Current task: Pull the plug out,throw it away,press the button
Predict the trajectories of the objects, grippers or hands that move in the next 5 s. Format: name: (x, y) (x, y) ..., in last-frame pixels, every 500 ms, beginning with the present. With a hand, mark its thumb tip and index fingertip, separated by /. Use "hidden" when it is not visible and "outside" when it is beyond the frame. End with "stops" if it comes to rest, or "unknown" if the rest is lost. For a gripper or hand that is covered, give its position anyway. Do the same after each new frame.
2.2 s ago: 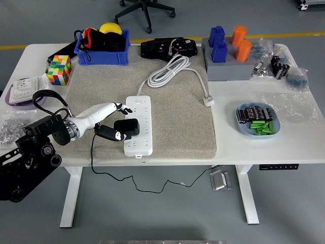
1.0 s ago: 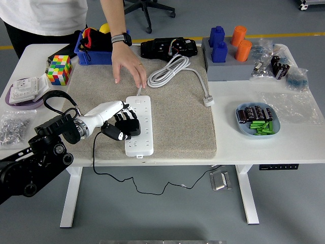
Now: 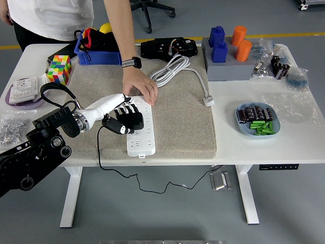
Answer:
black power adapter plug: (131, 121) (105, 99) (98, 105) (95, 110) (93, 112) (93, 112) (93, 112) hidden hidden hidden (93, 112)
white and black robot hand: (134, 132)/(138, 112) (109, 109)/(110, 89) (103, 114)/(103, 95) (102, 112)/(103, 87) (113, 109)/(116, 82) (132, 108)/(137, 86) (130, 110)/(140, 100) (131, 108)/(138, 101) (131, 108)/(138, 101) (132, 100)/(140, 93) (114, 81)/(119, 67)
human hand with wristwatch: (125, 100)/(150, 104) (124, 103)/(152, 104) (125, 102)/(153, 103) (125, 101)/(153, 102) (125, 99)/(152, 103) (125, 99)/(152, 103) (125, 99)/(152, 103) (125, 99)/(152, 103) (126, 99)/(152, 103) (126, 99)/(153, 103) (117, 86)/(140, 89)

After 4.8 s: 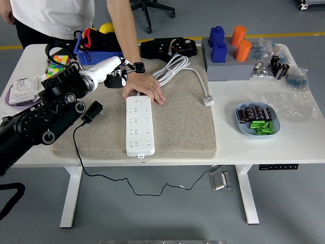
white and black robot hand: (126, 79)/(135, 70) (95, 84)/(94, 63) (88, 81)/(67, 60) (77, 87)/(56, 68) (73, 89)/(52, 68) (73, 89)/(53, 65) (72, 87)/(52, 63) (72, 85)/(52, 60) (72, 85)/(53, 60) (73, 84)/(54, 58) (73, 81)/(55, 56)
human hand with wristwatch: (125, 100)/(152, 103) (105, 66)/(122, 69) outside outside outside outside outside outside outside outside outside

